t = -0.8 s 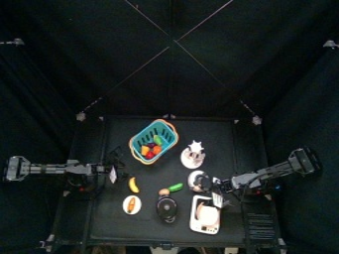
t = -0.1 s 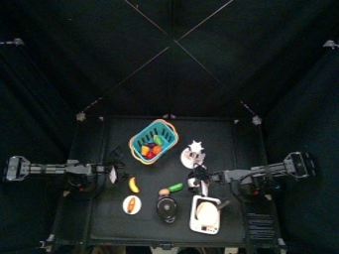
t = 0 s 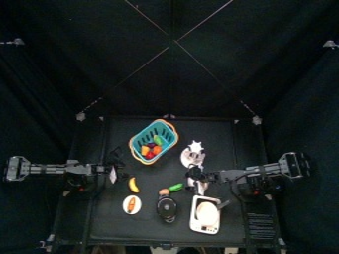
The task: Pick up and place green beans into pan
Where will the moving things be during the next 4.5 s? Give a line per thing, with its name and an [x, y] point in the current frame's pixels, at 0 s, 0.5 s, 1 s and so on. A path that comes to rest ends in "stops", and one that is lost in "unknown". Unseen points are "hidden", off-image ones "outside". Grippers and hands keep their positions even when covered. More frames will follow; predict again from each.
green bean pod: [176, 187] [176, 187] [176, 187] [176, 187] [176, 187] [179, 188] [192, 198] [203, 206] [206, 210] [206, 215]
robot's right gripper: [186, 182] [176, 185] [175, 186] [176, 190] [176, 189] [180, 189] [194, 204] [205, 209] stops

